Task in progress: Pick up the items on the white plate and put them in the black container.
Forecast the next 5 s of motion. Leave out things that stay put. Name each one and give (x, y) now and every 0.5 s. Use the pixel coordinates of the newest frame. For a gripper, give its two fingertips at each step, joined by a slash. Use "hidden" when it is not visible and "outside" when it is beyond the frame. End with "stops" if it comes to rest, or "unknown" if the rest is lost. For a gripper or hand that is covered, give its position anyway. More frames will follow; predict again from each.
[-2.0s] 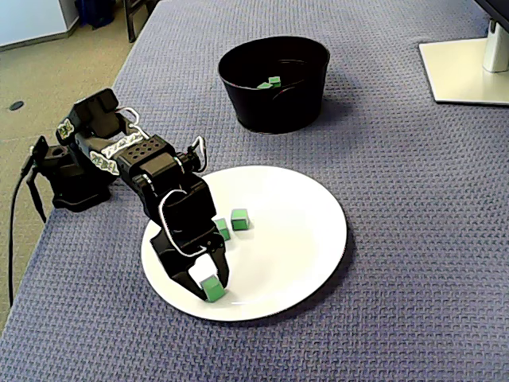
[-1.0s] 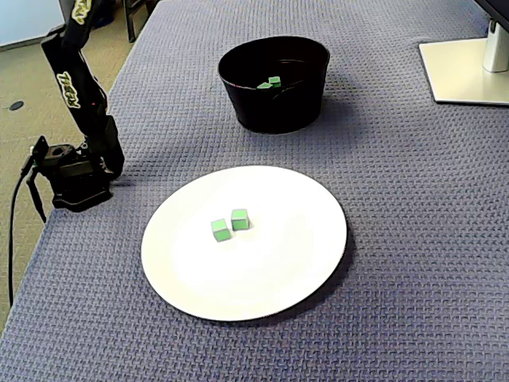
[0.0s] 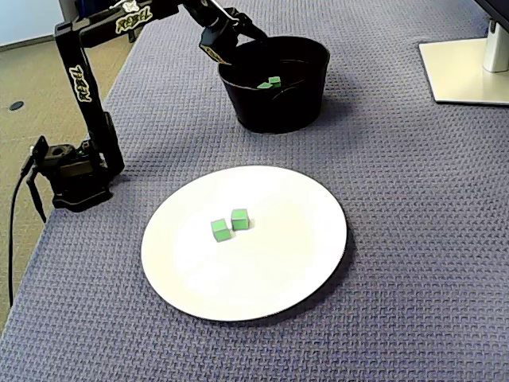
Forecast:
small green cube: (239, 220) (239, 220) (239, 220) (239, 220) (239, 220) (239, 220) (239, 220) (239, 220) (239, 220) (236, 220) (227, 219)
small green cube: (220, 230) (220, 230) (220, 230) (220, 230) (220, 230) (220, 230) (221, 230) (224, 231) (228, 235) stops
gripper: (258, 73)/(268, 60) (230, 74)/(258, 56) (197, 143)/(229, 144) (198, 184)/(230, 187) (202, 208)/(233, 213) (205, 216)/(237, 220) (211, 221)/(240, 224) (213, 219)/(242, 222) (210, 219)/(239, 222) (215, 223)/(234, 224) (215, 226)/(218, 226)

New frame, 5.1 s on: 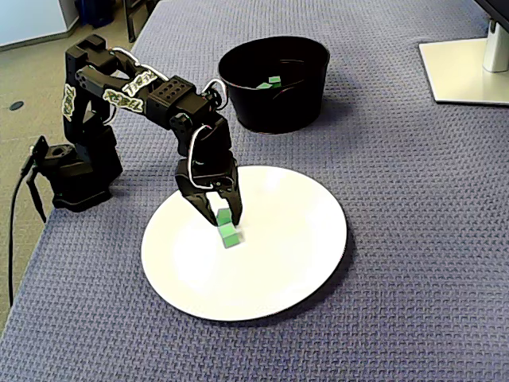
small green cube: (225, 219) (217, 106) (234, 83) (256, 81) (270, 80) hidden hidden hidden hidden hidden hidden
small green cube: (229, 236) (229, 236) (229, 236) (229, 236) (229, 236) (229, 236) (229, 236) (229, 236) (229, 236) (221, 236) (211, 236)
gripper: (215, 226)/(218, 226) (205, 143)/(207, 142) outside (275, 54)/(276, 52) (269, 89)/(278, 76) (218, 18)/outside (180, 175)/(221, 157) (193, 243)/(230, 237) (200, 253)/(228, 249) (206, 253)/(224, 249) (205, 249)/(206, 249)

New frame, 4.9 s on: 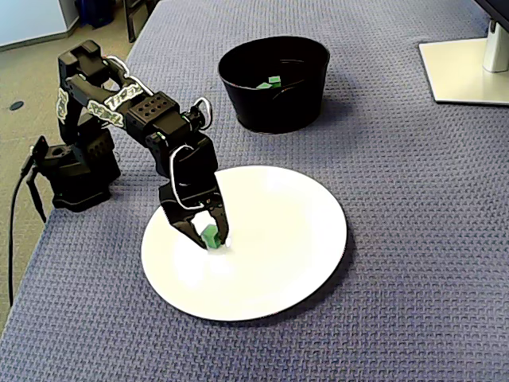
small green cube: (211, 236) (210, 235) (210, 235) (211, 234) (212, 234) (213, 234) (212, 236) (203, 240) (209, 127) (219, 34) (249, 20)
gripper: (205, 251)/(207, 250) (202, 248)/(226, 245) (193, 240)/(218, 241) (199, 241)/(223, 238) (200, 242)/(224, 235) (197, 243)/(217, 236) (194, 247)/(209, 242) (194, 247)/(198, 246) (189, 221)/(192, 220) (217, 8)/(218, 5) (253, 7)/(252, 4)

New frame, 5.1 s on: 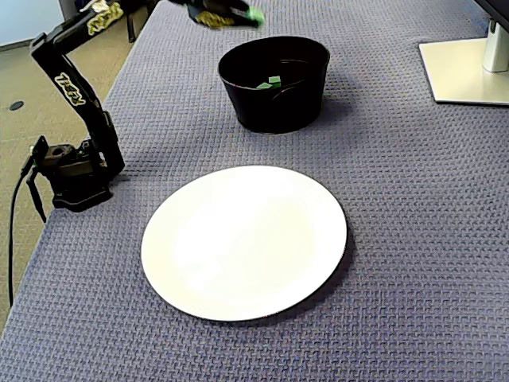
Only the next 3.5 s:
gripper: (259, 26)/(259, 24) (274, 94)/(274, 92) (261, 52)/(260, 42) (172, 35)/(172, 32) (158, 126)/(161, 121) (178, 176)/(180, 171) (156, 185)/(160, 178) (153, 190)/(159, 181)

